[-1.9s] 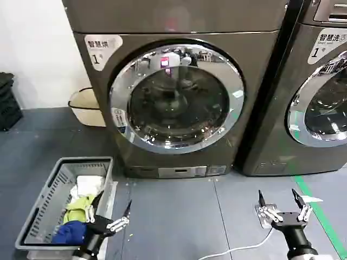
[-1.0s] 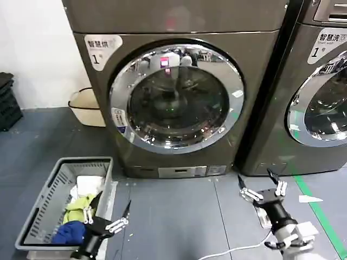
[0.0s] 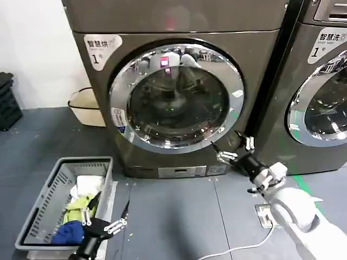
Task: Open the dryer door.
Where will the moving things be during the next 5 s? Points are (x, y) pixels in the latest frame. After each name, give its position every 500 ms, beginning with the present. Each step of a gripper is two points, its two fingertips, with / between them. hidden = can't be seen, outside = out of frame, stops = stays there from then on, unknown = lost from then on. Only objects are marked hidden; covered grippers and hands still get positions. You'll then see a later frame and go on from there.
round chrome and glass dryer door: (177, 99) (177, 99) (177, 99) (177, 99) (177, 99) (177, 99) (177, 99) (177, 99) (173, 99) (173, 101) (176, 106)
left gripper: (100, 191)/(129, 200) (98, 192)/(127, 200) (99, 192)/(128, 201) (98, 192)/(127, 201) (98, 192)/(126, 201) (98, 191)/(126, 200) (97, 190)/(126, 198) (96, 189)/(126, 198) (94, 187)/(124, 196) (81, 180)/(111, 186) (72, 176)/(102, 181)
right gripper: (210, 141)/(235, 130) (191, 131)/(213, 118) (177, 127)/(196, 112) (163, 125)/(181, 109) (147, 127)/(165, 110) (133, 129)/(151, 112) (118, 128)/(138, 112) (107, 128)/(128, 111) (101, 128)/(122, 112) (100, 139)/(123, 119) (109, 149)/(128, 127)

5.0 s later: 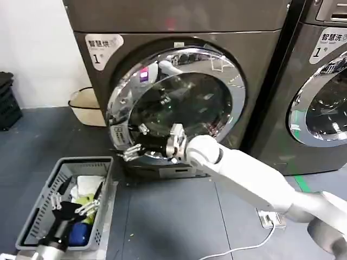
round chrome and glass dryer door: (176, 106) (177, 114) (179, 120) (184, 128) (189, 134) (192, 137) (196, 140) (201, 144) (237, 157) (290, 164) (307, 140)
left gripper: (72, 176)/(102, 181) (65, 168)/(96, 175) (65, 158)/(95, 166) (86, 145)/(110, 161) (114, 136)/(133, 160) (137, 132)/(153, 157) (159, 129)/(173, 154) (182, 126)/(193, 151) (204, 124)/(219, 150) (227, 126)/(241, 158) (247, 120)/(265, 147)
right gripper: (109, 149)/(128, 127) (125, 173)/(134, 140) (131, 188)/(141, 154) (154, 196)/(157, 160) (194, 181)/(201, 148) outside outside outside outside outside outside

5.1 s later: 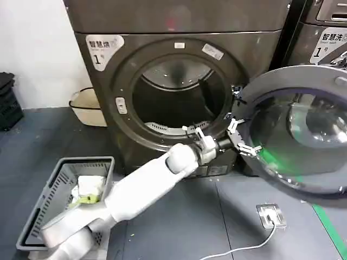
round chrome and glass dryer door: (310, 135) (309, 118) (311, 127) stops
left gripper: (250, 119)/(269, 145) (258, 118)/(274, 142) (255, 119)/(272, 144) (230, 123)/(245, 148) (147, 140)/(170, 155) (81, 158)/(110, 158) (61, 177)/(78, 179) (56, 204)/(82, 190) (57, 207)/(82, 192) (54, 207)/(79, 191) (52, 206)/(76, 189)

